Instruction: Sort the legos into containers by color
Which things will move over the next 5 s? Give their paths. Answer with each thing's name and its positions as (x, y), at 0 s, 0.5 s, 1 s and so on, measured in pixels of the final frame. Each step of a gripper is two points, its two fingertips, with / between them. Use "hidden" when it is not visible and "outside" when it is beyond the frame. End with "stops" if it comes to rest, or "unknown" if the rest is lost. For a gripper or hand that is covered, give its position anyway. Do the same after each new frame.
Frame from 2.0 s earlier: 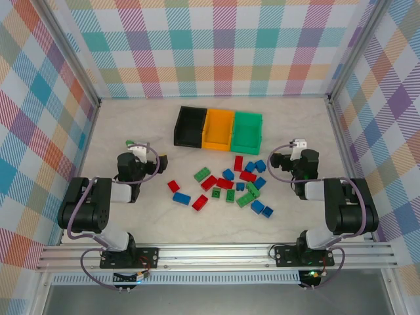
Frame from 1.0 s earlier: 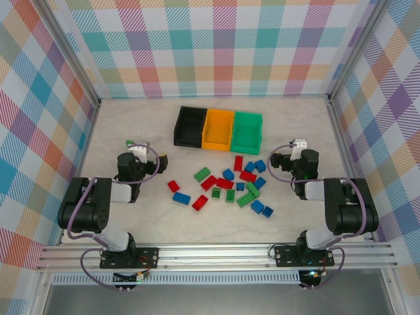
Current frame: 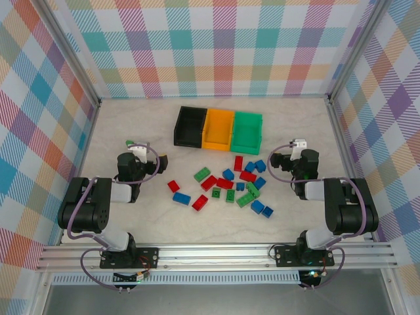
small blue brick: (260, 166) (260, 166) (260, 166) (260, 166) (260, 166) (261, 163) (244, 143) (220, 130) (217, 136) stops
small blue brick: (249, 167) (249, 167) (249, 167) (249, 167) (249, 167) (248, 167) (248, 167) (248, 167) (248, 167) (248, 167) (244, 159)
robot's left gripper: (143, 153)/(163, 155) (143, 153)/(163, 155) (143, 153)/(163, 155) (141, 153)/(162, 154) (137, 153)/(159, 154) (136, 155)/(157, 154) (127, 148)/(148, 142) (137, 162)/(156, 155) (164, 161)/(181, 157) (192, 161)/(208, 164) (194, 166)/(210, 171)
robot's right gripper: (275, 152)/(296, 151) (280, 137)/(303, 137) (270, 142)/(287, 149) (253, 163)/(268, 166) (258, 168)/(270, 169) (259, 166)/(264, 167) (252, 145)/(257, 146) (219, 133)/(228, 134) (238, 156)/(249, 156) (242, 167)/(253, 167) (245, 168)/(251, 168)

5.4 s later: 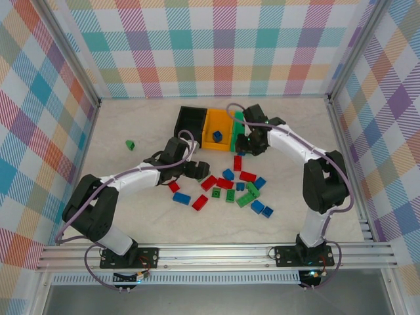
small blue brick: (241, 152) (222, 128) (223, 125) (222, 127) (222, 127) (222, 127) (222, 127) (222, 127) hidden hidden (222, 127)
small blue brick: (259, 183) (259, 183) (259, 183) (259, 183) (259, 183) (257, 181) (259, 175) (238, 142) (220, 121) stops
robot's left gripper: (189, 164)/(206, 169) (176, 163)/(194, 163) stops
robot's right gripper: (239, 150)/(244, 151) (218, 125)/(227, 126) (232, 156)/(243, 156) (254, 184)/(266, 185) (256, 182)/(267, 184) (251, 180)/(260, 183) (256, 174)/(260, 175) (235, 141)/(240, 142) (222, 132)/(233, 134) (238, 173)/(250, 172) (235, 188)/(246, 185)

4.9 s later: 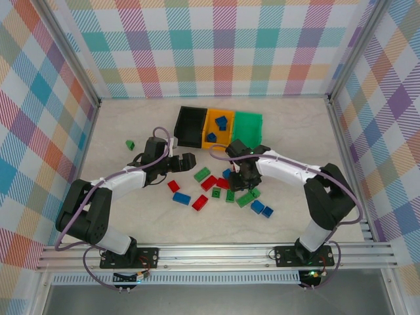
small blue brick: (240, 186) (239, 187) (238, 187) (223, 157) (212, 134) (212, 133) (212, 133) hidden hidden hidden (212, 132)
small blue brick: (228, 175) (228, 175) (228, 175) (228, 175) (228, 175) (228, 175) (228, 177) hidden hidden (212, 123) (212, 123)
long red brick: (224, 184) (224, 183) (216, 176) (213, 173) (213, 173) (213, 173) (212, 173) (212, 173) (212, 173) (212, 173) hidden
long green brick: (253, 190) (254, 188) (259, 188) stops
robot's left gripper: (176, 162)/(193, 160) (176, 162)/(193, 160) (176, 162)/(193, 159) (176, 161)/(193, 159) (173, 162)/(190, 160) (172, 161)/(190, 158) (171, 162)/(188, 157) (169, 163)/(186, 158) (167, 163)/(183, 157) (165, 163)/(182, 157) (154, 170)/(169, 159)
robot's right gripper: (235, 188)/(246, 185) (234, 186)/(245, 183) (234, 188)/(241, 186) (224, 167)/(231, 165) (214, 134)/(225, 131) (223, 171)/(234, 168) (223, 176)/(231, 173) (217, 156)/(223, 154) (209, 136)/(220, 133) (195, 173)/(206, 167) (177, 198)/(186, 191)

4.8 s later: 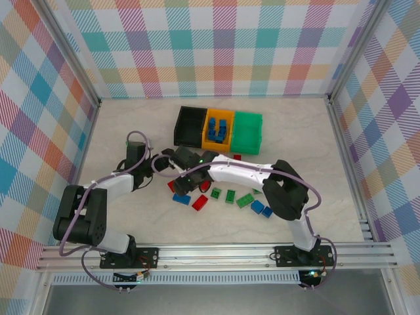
long blue brick: (181, 198) hidden hidden hidden (217, 128) stops
small blue brick: (257, 207) (257, 207) (257, 207) (257, 207) (257, 207) (257, 207) (255, 213) (251, 204) (229, 150) (219, 137) (216, 138)
small blue brick: (267, 212) hidden (267, 212) (267, 212) (267, 212) (267, 212) (276, 218) (279, 221) stops
robot's left gripper: (158, 164)/(174, 155) (152, 170)/(165, 158) (153, 169)/(166, 157) stops
robot's right gripper: (180, 189)/(190, 182) (179, 202)/(187, 196) (186, 187)/(192, 184) (207, 130)/(217, 130) (220, 160)/(232, 158) (253, 203)/(265, 203) (248, 208)/(258, 207) (249, 204)/(257, 203) (224, 144)/(231, 144) (219, 125)/(230, 125) (245, 170)/(257, 171)

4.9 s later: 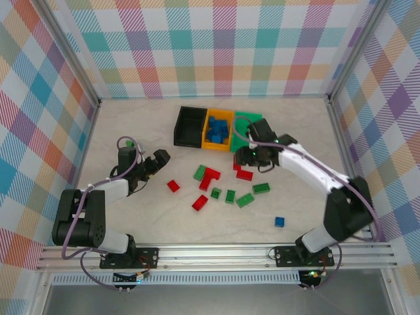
small blue brick: (280, 222) (280, 222) (280, 222) (267, 216) hidden (217, 123) (220, 124) stops
robot's left gripper: (155, 168)/(168, 156) (156, 168)/(168, 156) (156, 168)/(169, 156) (156, 168)/(169, 156) (142, 164)/(156, 152) (127, 170)/(143, 156) (142, 169)/(156, 157) (177, 164)/(193, 161) (186, 178)/(204, 179) (190, 174)/(206, 174) (186, 170)/(203, 169)
robot's right gripper: (239, 160)/(252, 160) (268, 198)/(281, 203) (274, 217)/(288, 224) (261, 216)/(268, 219) (233, 164)/(239, 166) (208, 114)/(220, 117) (223, 144)/(235, 146) (251, 186)/(264, 187) (262, 190)/(276, 192) (262, 189)/(275, 191) (259, 188)/(279, 190)

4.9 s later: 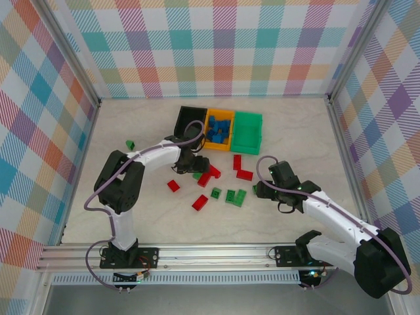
long green brick: (199, 171) (199, 170) (200, 169) (191, 169) (189, 169) (190, 158) hidden hidden (190, 125) stops
robot's left gripper: (188, 170)/(204, 170) (187, 170)/(202, 170) (192, 168)/(203, 169) (177, 168)/(193, 168) (184, 167)/(197, 167) (187, 163)/(193, 163) (176, 119)/(197, 118) (181, 150)/(202, 145) (199, 191)/(218, 195) (205, 191)/(220, 196) (211, 194)/(220, 196)

